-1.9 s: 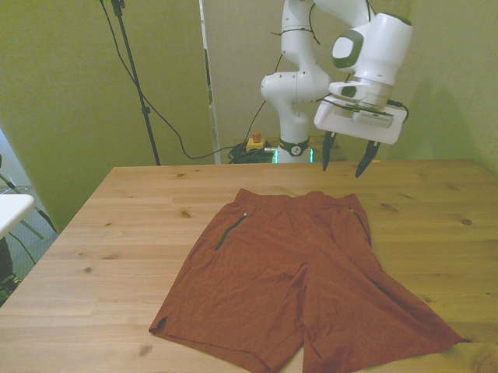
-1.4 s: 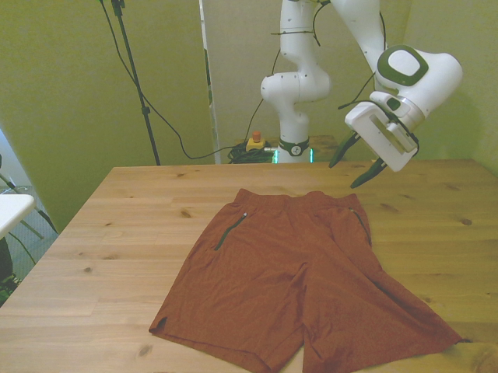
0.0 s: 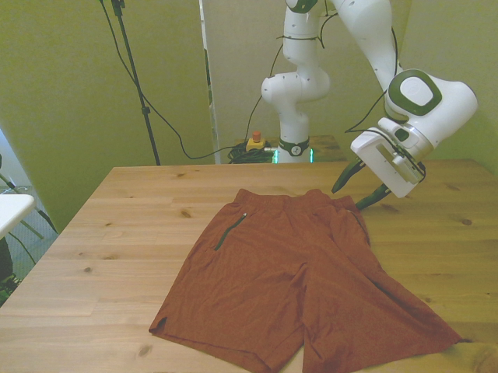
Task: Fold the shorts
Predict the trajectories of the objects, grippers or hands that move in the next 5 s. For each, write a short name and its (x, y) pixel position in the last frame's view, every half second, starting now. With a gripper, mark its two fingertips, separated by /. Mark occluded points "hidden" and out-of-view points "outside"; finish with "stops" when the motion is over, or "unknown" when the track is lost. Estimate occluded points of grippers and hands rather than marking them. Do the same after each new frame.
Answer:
rust-red shorts: (296, 289) (296, 289) (296, 289) (296, 288) (297, 285) (289, 277) (272, 271) (260, 272) stops
gripper: (335, 191)/(354, 208) (335, 193)/(354, 210) (337, 198)/(354, 212) (347, 204)/(349, 205) (352, 181)/(352, 181) (316, 158)/(316, 158) (267, 155)/(267, 155) (223, 181)/(223, 181) (207, 187)/(215, 189) (261, 157)/(283, 169) (309, 184)/(328, 200)

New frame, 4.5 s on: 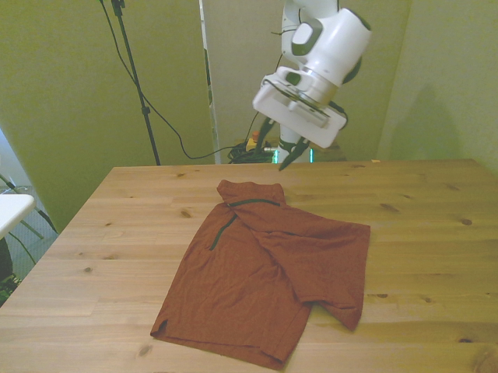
gripper: (261, 157)/(283, 169) (309, 184)/(328, 200) (334, 204)/(356, 216) (333, 222)/(357, 232) (311, 225)/(338, 235) (302, 225)/(330, 236) (310, 228)/(330, 235) (318, 232)/(324, 234) (319, 232)/(319, 232) (307, 214)/(307, 214) (268, 203)/(268, 203)

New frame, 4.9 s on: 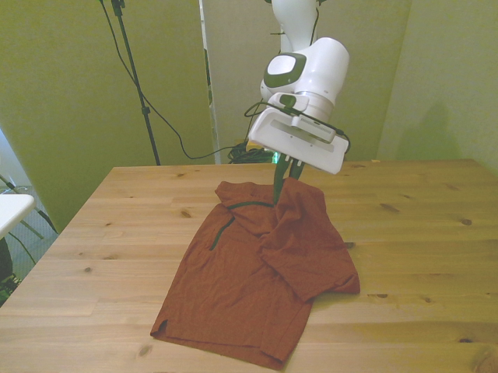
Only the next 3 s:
rust-red shorts: (254, 267) (244, 272) (238, 274) (232, 272) (231, 274) stops
gripper: (276, 202)/(276, 202) (237, 211)/(237, 211) (214, 211)/(214, 211) (186, 211)/(186, 211) (191, 202)/(191, 202) (170, 195)/(184, 195) (211, 175)/(237, 173)

